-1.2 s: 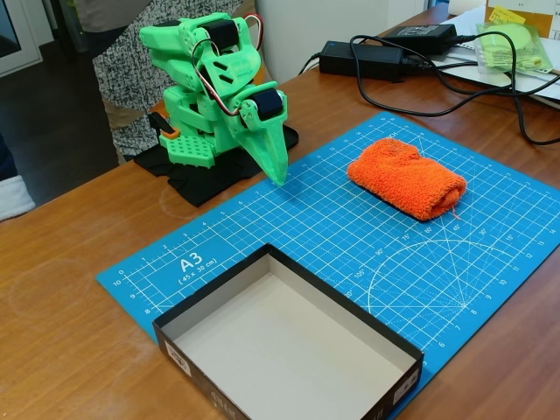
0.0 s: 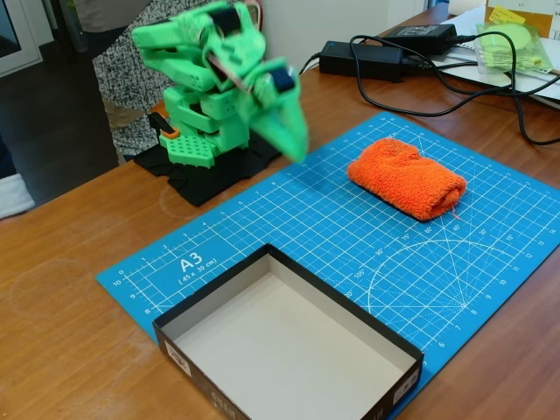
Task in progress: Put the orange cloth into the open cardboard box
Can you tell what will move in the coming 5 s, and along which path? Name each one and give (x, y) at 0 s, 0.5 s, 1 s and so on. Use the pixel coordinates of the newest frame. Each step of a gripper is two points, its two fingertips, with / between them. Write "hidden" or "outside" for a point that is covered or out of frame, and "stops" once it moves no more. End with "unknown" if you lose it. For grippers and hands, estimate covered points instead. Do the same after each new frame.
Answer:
orange cloth: (406, 178) (404, 181) (402, 183) (401, 185) (385, 155) (341, 156) (222, 272) (271, 314) (292, 323) (289, 327) (289, 327)
open black cardboard box: (287, 347) (287, 347) (287, 347) (287, 347) (287, 347) (287, 347) (287, 347) (295, 338) (296, 332) stops
gripper: (306, 158)/(306, 158) (403, 157)/(431, 155) (387, 171)/(440, 177) (386, 197)/(419, 204) (386, 183)/(391, 184) (333, 170)/(337, 171) (222, 277)/(223, 280) (293, 305)/(296, 308) (284, 323)/(303, 355) (288, 194)/(312, 212) (274, 108)/(285, 95)

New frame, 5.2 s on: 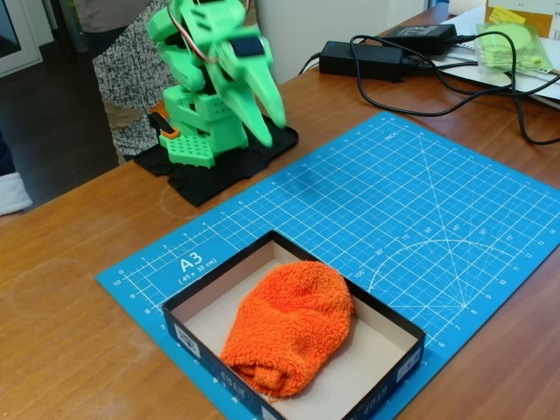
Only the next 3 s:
gripper: (270, 138)/(279, 126) (277, 182)/(277, 182) stops

